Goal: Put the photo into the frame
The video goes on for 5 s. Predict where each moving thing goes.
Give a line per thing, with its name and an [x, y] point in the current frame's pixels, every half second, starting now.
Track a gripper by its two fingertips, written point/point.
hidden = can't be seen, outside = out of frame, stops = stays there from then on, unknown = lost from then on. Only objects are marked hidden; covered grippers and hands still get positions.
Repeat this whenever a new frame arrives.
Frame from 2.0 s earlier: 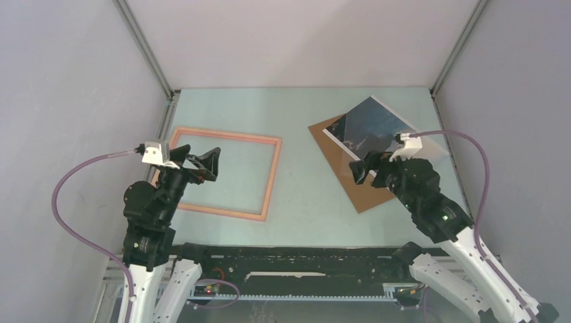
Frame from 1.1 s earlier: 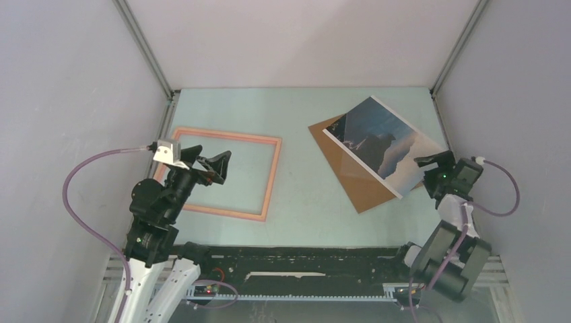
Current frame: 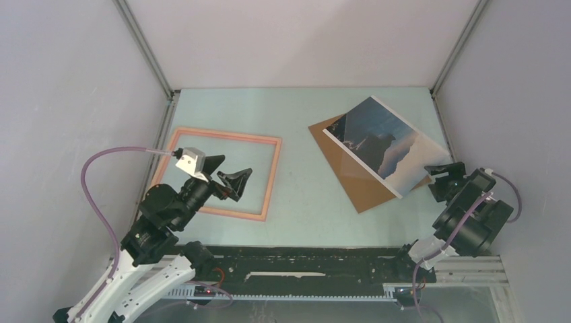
clear plastic sheet: [387, 144] [383, 143] [379, 143] [375, 143] [371, 143] [367, 143] [364, 144] [363, 144] [361, 144] stops
robot's left gripper: [226, 155]/[252, 167] [223, 154]/[249, 166] [224, 154]/[250, 165] [222, 154]/[249, 164] [223, 154]/[250, 164] [231, 155]/[257, 164] [282, 160]/[304, 162] [319, 135]/[340, 134] [314, 141]/[333, 137] [309, 132]/[330, 132] [298, 142]/[319, 143]
robot's right gripper: [427, 167]/[431, 184] [423, 166]/[424, 182] [416, 160]/[417, 175] [405, 155]/[404, 168] [394, 154]/[393, 164] [384, 160]/[385, 167] [383, 161]/[388, 171] [389, 163]/[394, 175] [382, 163]/[386, 174] [373, 157]/[380, 166] [371, 162]/[378, 171]

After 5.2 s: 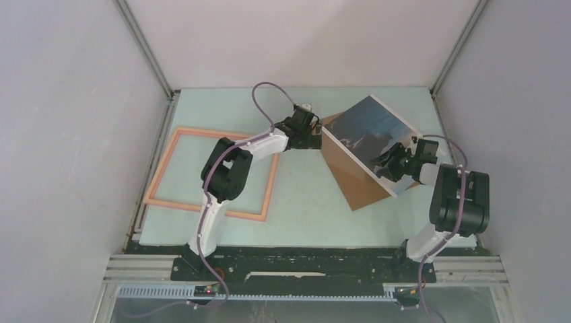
clear plastic sheet: [357, 144] [356, 144] [355, 144] [355, 144] [356, 144] [357, 144] [356, 144] [356, 144] [348, 144] [326, 145] [295, 151]
robot's left gripper: [297, 145]/[319, 145] [307, 145]/[324, 141] [315, 136]/[325, 129] [302, 147]/[319, 141] [303, 145]/[320, 140] [308, 145]/[324, 140] [311, 141]/[322, 132] [319, 137]/[324, 129] [318, 134]/[319, 133] [299, 134]/[299, 134] [239, 167]/[239, 167]
robot's right gripper: [371, 162]/[378, 171] [370, 161]/[377, 170] [370, 161]/[377, 170] [370, 161]/[377, 170] [387, 161]/[394, 171] [381, 161]/[388, 170] [380, 160]/[387, 169] [378, 160]/[385, 169] [376, 160]/[383, 169] [369, 154]/[379, 161] [332, 138]/[345, 140]

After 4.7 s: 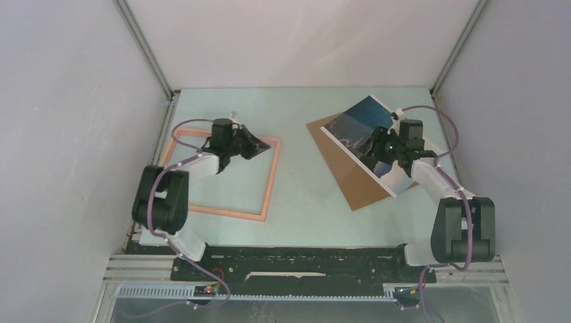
pink wooden picture frame: [217, 171] [217, 171] [217, 171] [217, 171] [217, 171] [217, 171] [217, 171] [217, 171] [222, 169] [239, 171] [259, 175]
clear plastic sheet: [316, 145] [278, 156] [265, 150] [260, 154] [256, 160] [258, 161] [266, 162] [271, 161] [276, 161] [281, 164] [285, 169]
robot's left gripper: [270, 146]/[270, 146] [223, 180]/[223, 180] [204, 174]/[204, 174] [200, 168]/[200, 168] [200, 166]/[200, 166] [187, 158]/[206, 152] [193, 182]/[212, 165] [210, 217]/[215, 195] [221, 212]/[223, 205] [246, 214]/[249, 210] [235, 202]/[252, 183]
robot's right gripper: [358, 150]/[370, 155] [324, 123]/[337, 125] [316, 118]/[326, 123] [305, 125]/[310, 132] [299, 142]/[302, 147] [307, 147]/[307, 147] [316, 152]/[316, 152] [324, 150]/[324, 150] [326, 149]/[326, 149] [338, 147]/[338, 147] [343, 157]/[343, 157]

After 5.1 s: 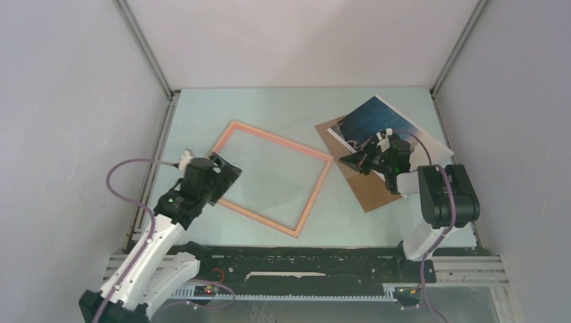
clear plastic sheet: [286, 170] [276, 175] [272, 180] [271, 181] [273, 182] [274, 183] [277, 185] [277, 185] [276, 185] [275, 184] [273, 180]
robot's left gripper: [223, 190]/[239, 171] [191, 156]/[210, 141] [198, 152]/[216, 140] [202, 161]/[216, 146] [208, 176]/[219, 158] stops
robot's right gripper: [340, 159]/[340, 159] [328, 176]/[333, 180] [324, 185]/[328, 187] [324, 193]/[324, 193] [325, 194]/[325, 194] [327, 193]/[327, 193] [330, 193]/[330, 193] [330, 192]/[330, 192] [329, 188]/[329, 188] [330, 193]/[331, 194] [325, 180]/[328, 182]

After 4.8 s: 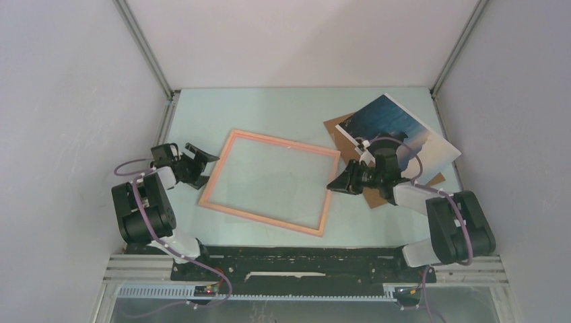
clear plastic sheet: [274, 182] [271, 178] [271, 177] [272, 176] [271, 175] stops
robot's right gripper: [328, 185]/[331, 187] [321, 176]/[324, 178] [321, 172]/[321, 172] [325, 171]/[325, 171] [320, 169]/[320, 169] [319, 169]/[319, 169] [317, 167]/[317, 167] [316, 165]/[316, 165] [317, 163]/[317, 163] [311, 166]/[311, 166] [311, 168]/[311, 168]

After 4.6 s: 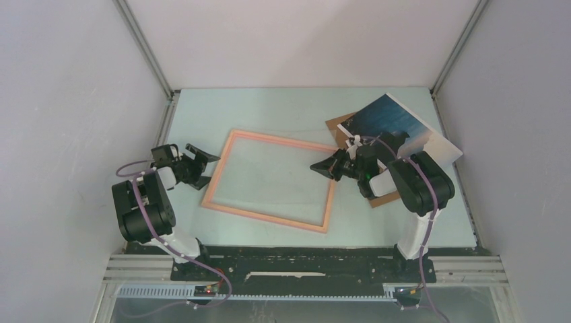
robot's right gripper: [311, 166]/[311, 166] [311, 168]/[311, 168] [311, 168]/[311, 168] [309, 169]/[309, 169] [309, 173]/[309, 173] [309, 174]/[309, 174] [310, 177]/[310, 177] stops

